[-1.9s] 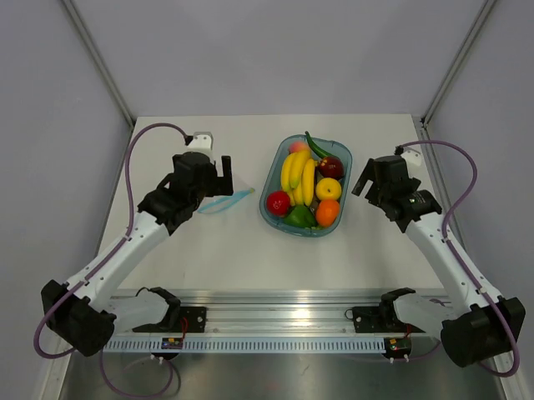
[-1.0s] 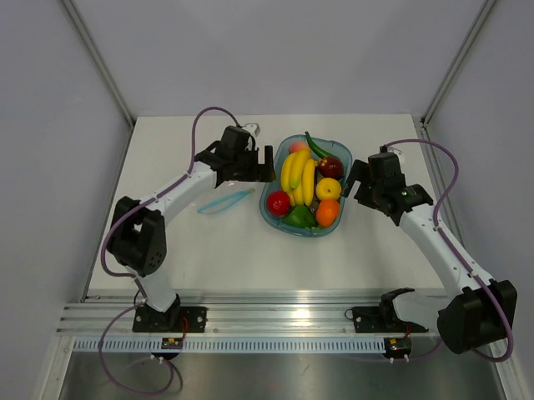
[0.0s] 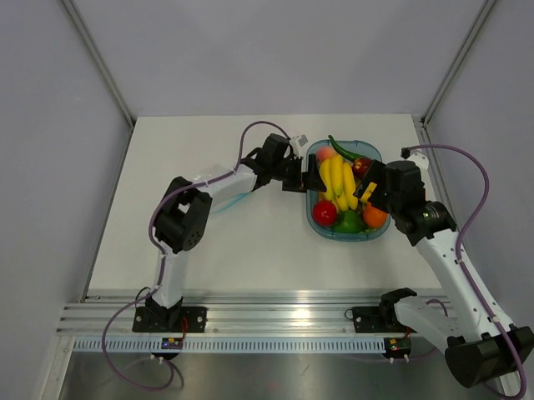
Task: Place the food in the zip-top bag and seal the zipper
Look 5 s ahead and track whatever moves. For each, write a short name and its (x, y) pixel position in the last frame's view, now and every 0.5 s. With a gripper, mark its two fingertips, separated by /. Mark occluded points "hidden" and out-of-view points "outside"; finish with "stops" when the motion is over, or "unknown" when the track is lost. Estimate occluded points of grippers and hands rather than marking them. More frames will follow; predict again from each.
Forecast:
clear zip-top bag with blue zipper: (217, 188) (217, 188) (217, 188) (216, 188) (210, 189) (243, 186) (260, 189) (262, 193) (255, 193) (258, 196) (253, 197)
robot's left gripper: (306, 190)/(325, 188) (243, 172)/(268, 181) (216, 190)/(230, 205) (214, 184)/(226, 194) (214, 189)/(214, 189) (235, 171)/(235, 171) (257, 180)/(257, 180) (258, 182)/(258, 182) (243, 180)/(243, 180) (240, 201)/(249, 202) (245, 198)/(246, 198)
robot's right gripper: (359, 186)/(386, 199) (355, 188)/(382, 200) (350, 189)/(377, 200) (350, 190)/(376, 201) (350, 189)/(377, 200) (330, 187)/(355, 196) (275, 187)/(295, 190) (273, 188)/(275, 188) (275, 190)/(275, 190) (268, 191)/(268, 191) (265, 194)/(265, 194)

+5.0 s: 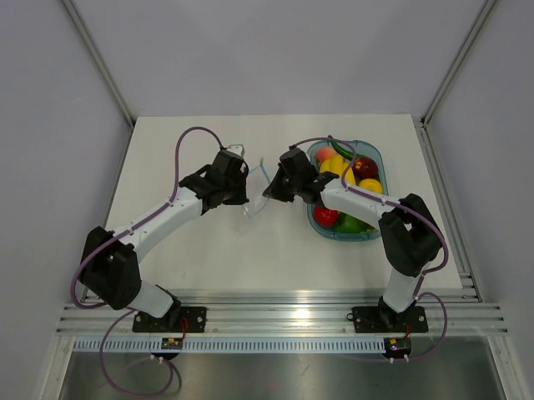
clear zip-top bag with blue zipper: (253, 197) (253, 197) (253, 196) (254, 193) (256, 195) (261, 199) (264, 203) (266, 203) (268, 204) stops
round bright red fruit: (325, 213) (325, 213) (325, 213) (325, 213) (325, 214) (327, 214) (321, 208) (298, 195) (284, 193) (282, 197) (279, 204)
robot's left gripper: (246, 198)/(246, 198) (243, 198)/(243, 198) (243, 197)/(243, 197) (244, 195)/(244, 195) (245, 196)/(245, 196) (250, 199)/(250, 199) (263, 202)/(263, 202) (265, 203)/(265, 203) (267, 203)/(267, 203) stops
robot's right gripper: (265, 194)/(265, 194) (270, 202)/(279, 205) (294, 177)/(315, 182) (318, 205)/(343, 212) (315, 207)/(339, 213) (318, 207)/(339, 212) (322, 204)/(343, 209) (301, 180)/(322, 185) (274, 189)/(294, 194) (272, 189)/(294, 194) (285, 187)/(301, 191)

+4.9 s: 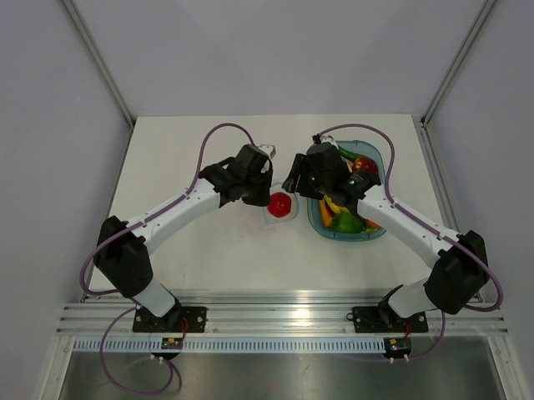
round bright red fruit: (279, 204) (279, 204) (276, 206) (273, 205) (272, 204) (275, 203) (276, 203) (265, 203) stops
robot's left gripper: (270, 202)/(270, 202) (270, 202)/(270, 202) (267, 199)/(267, 199) (263, 198)/(263, 198) (254, 198)/(269, 201) (261, 197)/(265, 198) stops
robot's right gripper: (284, 186)/(300, 189) (296, 206)/(307, 209) (293, 199)/(293, 199) (296, 204)/(296, 204) (291, 197)/(291, 197) (288, 198)/(288, 198) (282, 200)/(301, 202) (360, 190)/(384, 201) (368, 206)/(392, 217) (369, 205)/(387, 211) (367, 204)/(385, 210)

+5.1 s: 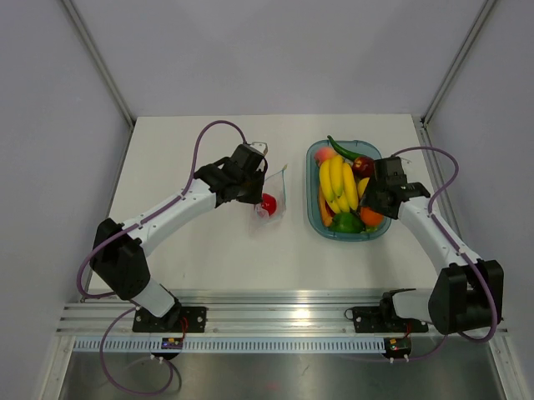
clear zip-top bag with blue zipper: (268, 200) (272, 200) (278, 199) (279, 201) (279, 204) (278, 206) (276, 207) (275, 207) (280, 205) (284, 205) (278, 205)
round bright red fruit: (265, 205) (269, 204) (275, 203) (276, 203) (273, 205) (271, 207) (267, 206) (266, 206) (271, 205) (276, 204) (267, 202)
orange fruit: (372, 213) (348, 202) (313, 187) (292, 192) (291, 199) (290, 206) (287, 208) (286, 209) (291, 206) (295, 206) (290, 205)
robot's left gripper: (261, 199)/(261, 199) (265, 196)/(265, 196) (275, 194)/(275, 194) (276, 195)/(276, 195) (277, 196)/(277, 196) (276, 198)/(276, 198) (275, 200)/(275, 200) (275, 200)/(275, 200) (276, 200)/(276, 200) (280, 193)/(280, 193) (282, 191)/(282, 191)
robot's right gripper: (366, 204)/(384, 211) (366, 187)/(384, 195) (318, 180)/(336, 184) (287, 184)/(304, 188) (293, 179)/(310, 182) (348, 206)/(370, 214) (337, 214)/(361, 220) (346, 218)/(352, 220) (353, 207)/(354, 207) (334, 201)/(355, 207) (304, 206)/(313, 208)

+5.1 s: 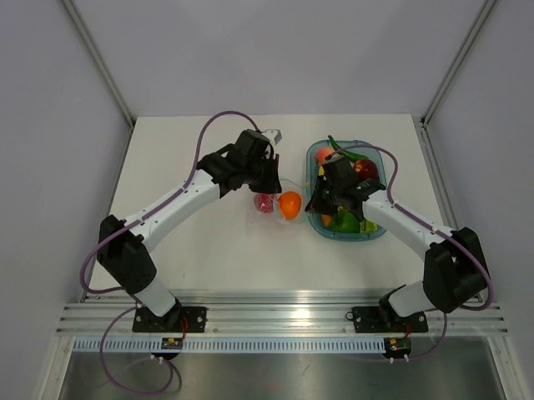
clear zip-top bag with blue zipper: (276, 205) (279, 202) (271, 204) (268, 197) (271, 212) (273, 212) (274, 212) (272, 210) (274, 207) stops
orange fruit: (289, 205) (288, 201) (278, 204) (274, 196) (280, 214) (284, 215) (286, 215) (285, 212) (285, 209) (286, 208) (288, 206)
robot's left gripper: (281, 190)/(281, 190) (262, 181)/(262, 181) (257, 198)/(257, 198) (262, 199)/(262, 199) (268, 202)/(268, 202) (271, 202)/(271, 202) (266, 198)/(272, 198) (228, 208)/(233, 208) (236, 217)/(250, 220) (251, 210)/(251, 210) (248, 217)/(248, 217)
robot's right gripper: (307, 209)/(307, 209) (296, 181)/(296, 181) (295, 198)/(295, 198) (292, 197)/(292, 197) (286, 194)/(302, 196) (270, 225)/(284, 223) (276, 219)/(276, 219) (271, 211)/(271, 211) (272, 207)/(272, 207) (275, 207)/(275, 207) (281, 199)/(281, 199)

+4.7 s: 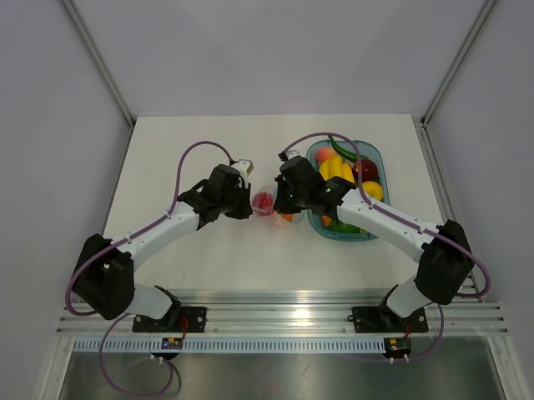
clear zip-top bag with blue zipper: (275, 207) (275, 205) (275, 213) (275, 218) (278, 221) (278, 221) (278, 221) (278, 220) (275, 216) (278, 214) (284, 211)
round bright red fruit: (264, 203) (269, 204) (265, 209) (262, 213) (263, 214) (263, 214) hidden hidden (261, 210) hidden (278, 212)
orange fruit: (286, 208) (289, 205) (288, 211) (286, 213) (286, 212) (286, 212) hidden hidden (284, 212) hidden (290, 219)
robot's left gripper: (252, 211)/(252, 211) (249, 217)/(249, 217) (223, 216)/(241, 214) (232, 193)/(251, 193) (259, 191)/(283, 198) (279, 203)/(300, 213) (281, 207)/(302, 217) (287, 214)/(312, 225) (286, 219)/(303, 227) (279, 221)/(279, 221) (269, 195)/(269, 195)
robot's right gripper: (276, 207)/(276, 207) (285, 197)/(285, 197) (273, 203)/(282, 201) (284, 198)/(297, 196) (337, 192)/(357, 197) (341, 199)/(361, 205) (340, 204)/(360, 210) (354, 201)/(373, 210) (354, 200)/(373, 209) (351, 202)/(370, 211) (322, 206)/(340, 213)

